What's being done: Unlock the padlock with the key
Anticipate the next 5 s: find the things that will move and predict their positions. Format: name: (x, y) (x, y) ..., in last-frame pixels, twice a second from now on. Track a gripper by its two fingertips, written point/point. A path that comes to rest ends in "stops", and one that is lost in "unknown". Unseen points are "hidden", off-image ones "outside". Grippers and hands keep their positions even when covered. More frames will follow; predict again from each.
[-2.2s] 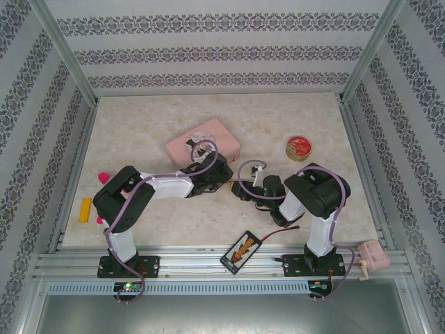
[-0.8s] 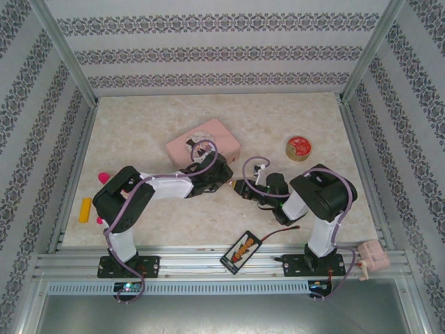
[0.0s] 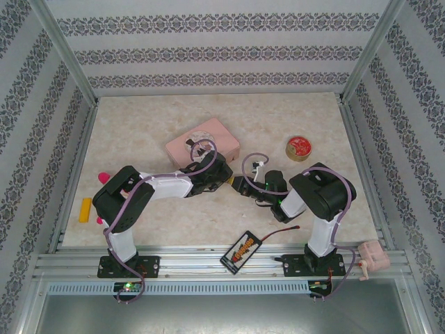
robot's right gripper: (230, 180)/(232, 180) (231, 179)/(231, 179) (232, 178)/(232, 178) (231, 177)/(231, 177) (232, 176)/(232, 176) (232, 176)/(232, 177) (237, 175)/(240, 177) (247, 179)/(255, 179) (245, 184)/(255, 182) (230, 189)/(238, 185) (223, 189)/(230, 185)

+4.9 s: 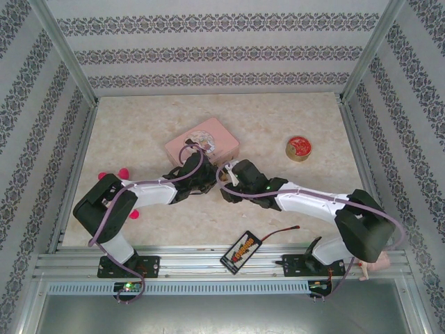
robot's right gripper: (224, 190)/(231, 186) (221, 187)/(228, 183) (221, 187)/(228, 182) (221, 184)/(225, 181) (223, 183)/(223, 182) stops

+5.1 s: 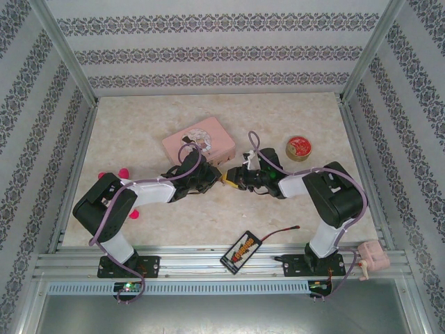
robot's left gripper: (219, 177)/(220, 175) (219, 177)/(220, 175) (219, 177)/(220, 175) (219, 177)/(220, 175) (219, 175)/(220, 174) (218, 178)/(223, 172) (211, 177)/(221, 167) (204, 177)/(214, 168) (184, 169)/(203, 156) (167, 163)/(191, 154) (167, 159)/(192, 154)
robot's right gripper: (224, 178)/(226, 180) (223, 183)/(227, 183) (223, 186)/(229, 183) (221, 185)/(228, 181) (222, 183)/(222, 183) (225, 180)/(225, 180) (224, 179)/(225, 179) (226, 180)/(229, 181) (230, 184)/(236, 184) (220, 178)/(232, 178) (217, 178)/(232, 176)

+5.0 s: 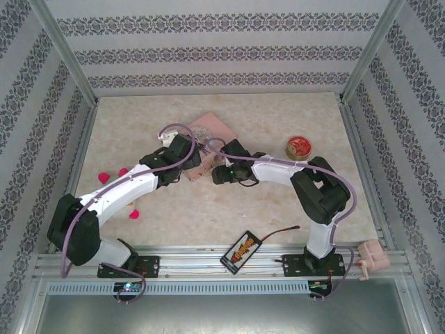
robot's left gripper: (167, 159)/(192, 154) (170, 160)/(195, 158) (169, 163)/(194, 162) (165, 164)/(190, 161) (167, 169)/(192, 163) (170, 171)/(194, 166) (166, 168)/(190, 163) stops

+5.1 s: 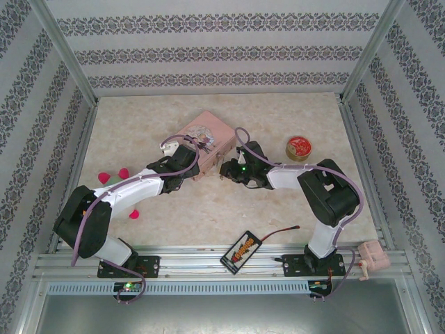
brass padlock: (222, 167) (224, 167) (225, 167) (225, 166) (225, 166) (225, 166) (225, 165) (227, 159) stops
small metal key: (221, 177) (223, 177) (224, 177) (223, 177) (223, 177) (223, 176) (222, 175) (224, 168) stops
robot's left gripper: (166, 169)/(190, 163) (174, 154)/(198, 148) (175, 161)/(199, 156) (173, 162)/(197, 158) stops
robot's right gripper: (221, 171)/(224, 173) (224, 171)/(226, 173) (224, 171)/(227, 173) (224, 170)/(226, 172) (224, 170)/(226, 172) (224, 170)/(226, 172) (223, 168)/(225, 170) (225, 161)/(227, 164) stops

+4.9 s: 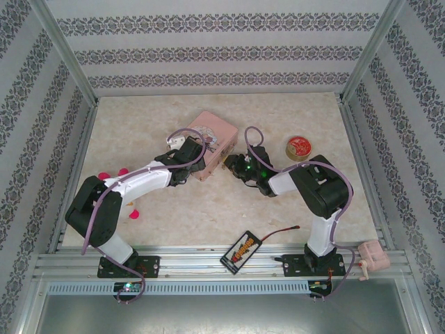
brass padlock: (227, 159) (231, 155) (239, 147) (250, 153) (261, 167) (266, 181) (268, 187) stops
small metal key: (224, 168) (228, 163) (235, 157) (248, 165) (262, 178) (269, 192) (269, 197) stops
robot's left gripper: (172, 165)/(196, 159) (170, 166)/(194, 160) (167, 168)/(191, 161) (162, 160)/(186, 152) (160, 161)/(184, 152) (159, 163)/(183, 155) (162, 165)/(186, 156) (165, 167)/(188, 158) (165, 167)/(189, 158) (168, 168)/(191, 159) (171, 170)/(193, 161)
robot's right gripper: (225, 161)/(227, 163) (229, 156)/(231, 159) (236, 151)/(238, 153) (247, 160)/(250, 162) (262, 171)/(266, 171) (272, 187)/(276, 186) (272, 194)/(276, 193) (266, 195)/(277, 193) (255, 179)/(270, 177) (236, 132)/(253, 131) (226, 126)/(239, 125)

